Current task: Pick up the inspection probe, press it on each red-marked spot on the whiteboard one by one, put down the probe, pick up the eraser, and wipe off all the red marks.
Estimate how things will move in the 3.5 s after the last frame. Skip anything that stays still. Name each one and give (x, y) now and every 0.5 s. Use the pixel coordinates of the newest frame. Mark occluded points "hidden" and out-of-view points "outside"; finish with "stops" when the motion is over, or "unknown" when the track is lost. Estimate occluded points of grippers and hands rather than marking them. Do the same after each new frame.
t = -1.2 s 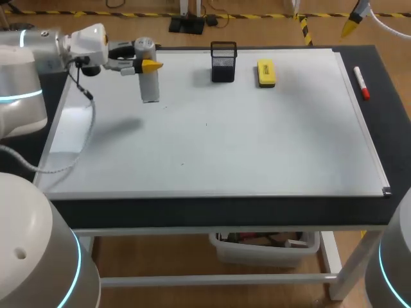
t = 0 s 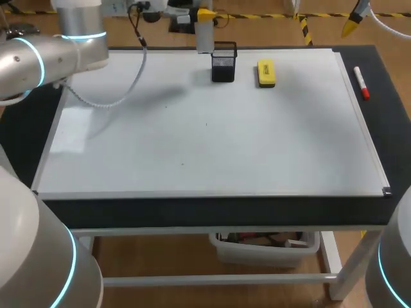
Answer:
gray cylindrical inspection probe: (204, 21) (215, 19) (222, 21) (224, 23) (225, 26) (226, 29) (226, 34) (226, 38)
robot's left gripper: (213, 3) (226, 1) (232, 4) (233, 5) (236, 8) (235, 14) (235, 19) (235, 24)

